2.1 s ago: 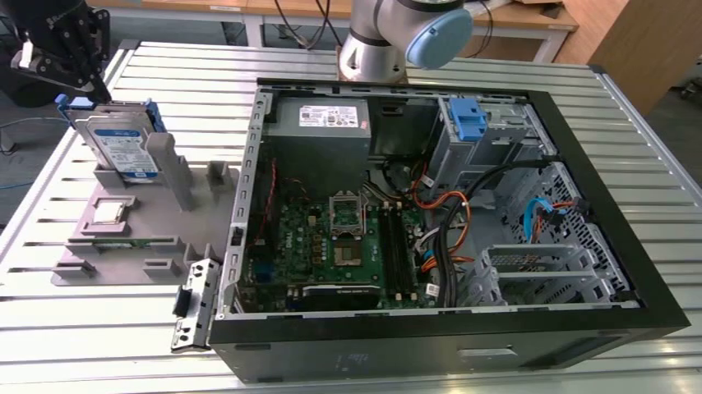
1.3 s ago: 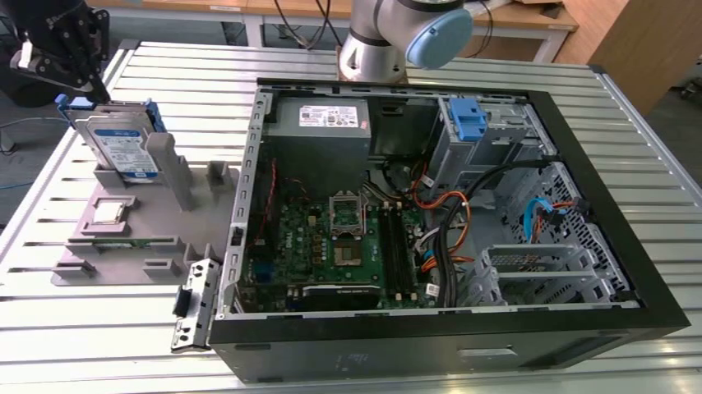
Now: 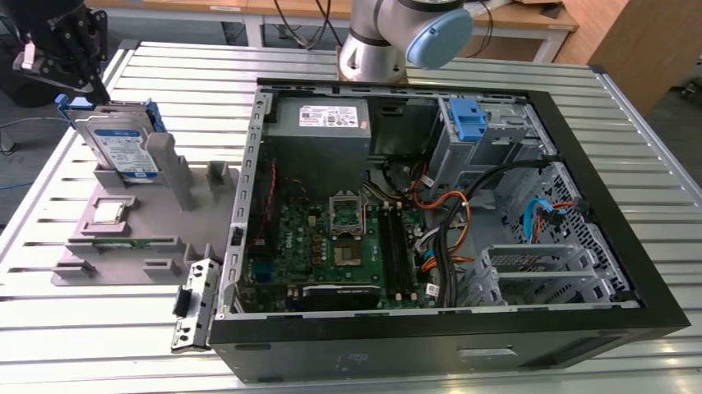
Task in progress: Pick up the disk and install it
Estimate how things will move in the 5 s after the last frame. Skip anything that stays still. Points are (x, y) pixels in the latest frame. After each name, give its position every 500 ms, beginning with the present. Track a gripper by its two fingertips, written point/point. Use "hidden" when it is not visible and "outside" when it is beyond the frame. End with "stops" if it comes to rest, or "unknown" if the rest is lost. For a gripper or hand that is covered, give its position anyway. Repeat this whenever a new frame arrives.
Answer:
gripper: (101, 102)/(100, 102) (101, 101)/(101, 102) (101, 101)/(101, 101) (101, 102)/(101, 102) (102, 102)/(102, 102) (102, 102)/(102, 102) (102, 102)/(102, 102) (103, 102)/(102, 102) (106, 97)/(99, 108) (109, 92)/(95, 112) (111, 88)/(92, 114)

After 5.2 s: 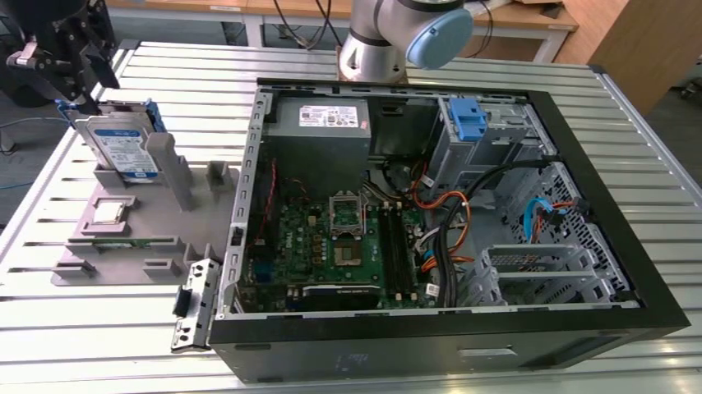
gripper: (111, 88)/(92, 114) (112, 92)/(94, 117) (115, 97)/(98, 122) (118, 103)/(101, 128) (121, 108)/(104, 133) stops

